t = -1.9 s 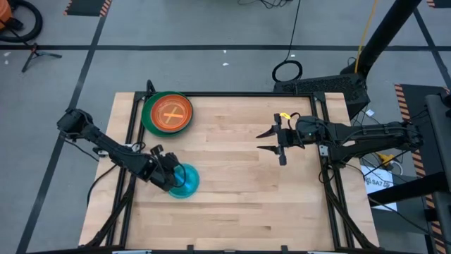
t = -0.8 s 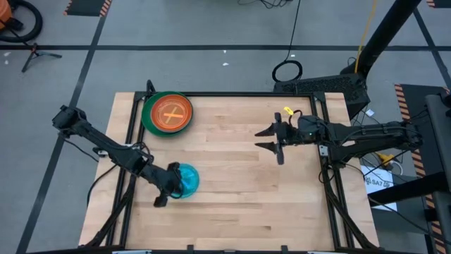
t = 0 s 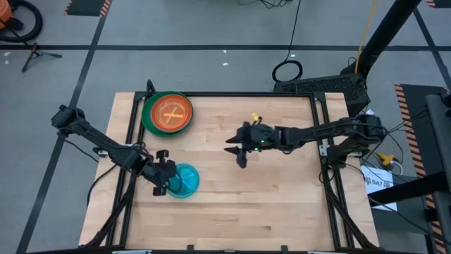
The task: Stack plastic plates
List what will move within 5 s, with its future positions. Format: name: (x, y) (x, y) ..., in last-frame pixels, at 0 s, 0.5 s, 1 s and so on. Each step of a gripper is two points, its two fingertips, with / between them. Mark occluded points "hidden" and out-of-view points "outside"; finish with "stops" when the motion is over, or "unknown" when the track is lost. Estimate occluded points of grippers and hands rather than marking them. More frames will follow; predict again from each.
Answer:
translucent teal plastic plate: (182, 181) (182, 181) (182, 181) (182, 181) (183, 180) (183, 180) (184, 180) (185, 179) (188, 176) (184, 154) (172, 123)
robot's left gripper: (174, 176)/(174, 177) (173, 169)/(173, 175) (175, 167)/(177, 172) (172, 163)/(175, 168) (171, 164)/(174, 169) (174, 166)/(176, 171) (174, 167)/(176, 170) (176, 167)/(176, 167) (180, 161)/(180, 161) (176, 144)/(176, 144) (164, 111)/(164, 111)
robot's right gripper: (225, 149)/(226, 142) (212, 163)/(213, 156) (214, 165)/(214, 158) (214, 165)/(214, 158) (215, 166)/(215, 159) (215, 167)/(215, 160) (216, 167)/(215, 160) (216, 167)/(216, 160) (217, 170)/(216, 163) stops

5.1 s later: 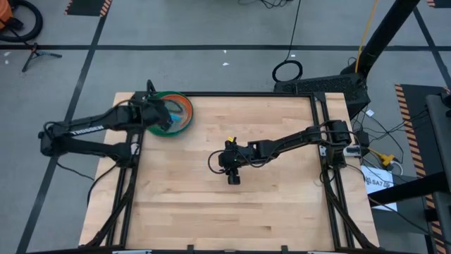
robot's left gripper: (160, 106)/(160, 106) (155, 98)/(155, 98) (153, 97)/(154, 97) (155, 98)/(156, 98) (170, 110)/(171, 111) (185, 138)/(185, 140) (183, 146)/(183, 147) (181, 147)/(181, 149) (182, 150)/(182, 151) (181, 156)/(181, 158) (181, 162)/(180, 163)
robot's right gripper: (219, 170)/(218, 163) (219, 170)/(218, 163) (219, 170)/(219, 163) (219, 171)/(219, 164) (221, 172)/(220, 165) (238, 157)/(238, 152) (261, 149)/(261, 145) (271, 140)/(272, 136) (275, 134)/(277, 130) (282, 130)/(285, 126) (288, 128)/(291, 125)

